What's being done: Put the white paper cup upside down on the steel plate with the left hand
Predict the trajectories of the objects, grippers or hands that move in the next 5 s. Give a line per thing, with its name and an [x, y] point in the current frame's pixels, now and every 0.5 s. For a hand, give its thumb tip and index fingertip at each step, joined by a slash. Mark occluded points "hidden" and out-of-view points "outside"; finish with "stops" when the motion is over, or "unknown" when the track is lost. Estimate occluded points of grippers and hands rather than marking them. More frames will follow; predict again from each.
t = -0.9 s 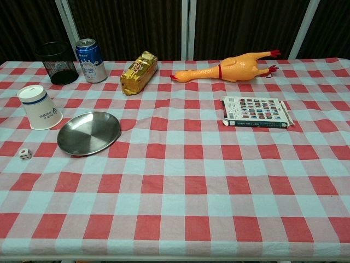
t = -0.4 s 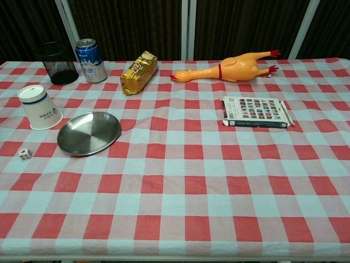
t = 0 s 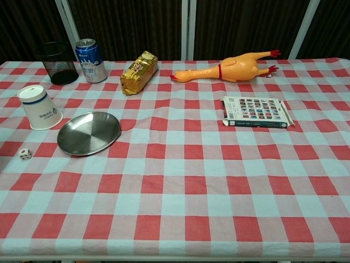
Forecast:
white die: [25, 154] [25, 154] [26, 151] [55, 136] [74, 134] [76, 132] [76, 131] [76, 131] [76, 131] hidden hidden
white paper cup: [40, 108] [40, 108] [40, 108] [40, 108] [40, 108] [40, 108] [40, 108] [41, 107] [46, 103] [76, 111] [81, 119]
left robot hand: outside [19, 163]/[26, 146] [22, 158]/[27, 146] [51, 142]/[56, 131] [69, 136]/[80, 115] [14, 113]/[20, 84] [18, 114]/[19, 85] [35, 110]/[34, 86] [43, 103]/[42, 83] [70, 113]/[74, 89] [77, 121]/[81, 97]

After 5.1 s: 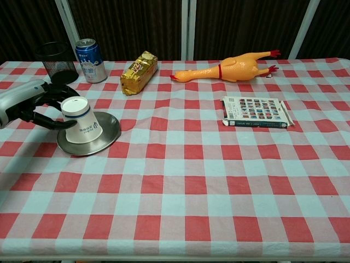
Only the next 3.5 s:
white paper cup: [81, 121] [86, 124] [88, 125] [78, 116] [73, 114] [75, 116] [83, 123] [60, 93]
round steel plate: [89, 134] [88, 133] [88, 133] [82, 129] stops
left robot hand: [77, 123]/[81, 99] [81, 126]/[85, 102] [83, 128]/[87, 103] [74, 117]/[76, 95] [70, 115]/[72, 93] [71, 117]/[73, 95] [78, 124]/[80, 101] [56, 94]/[54, 71]

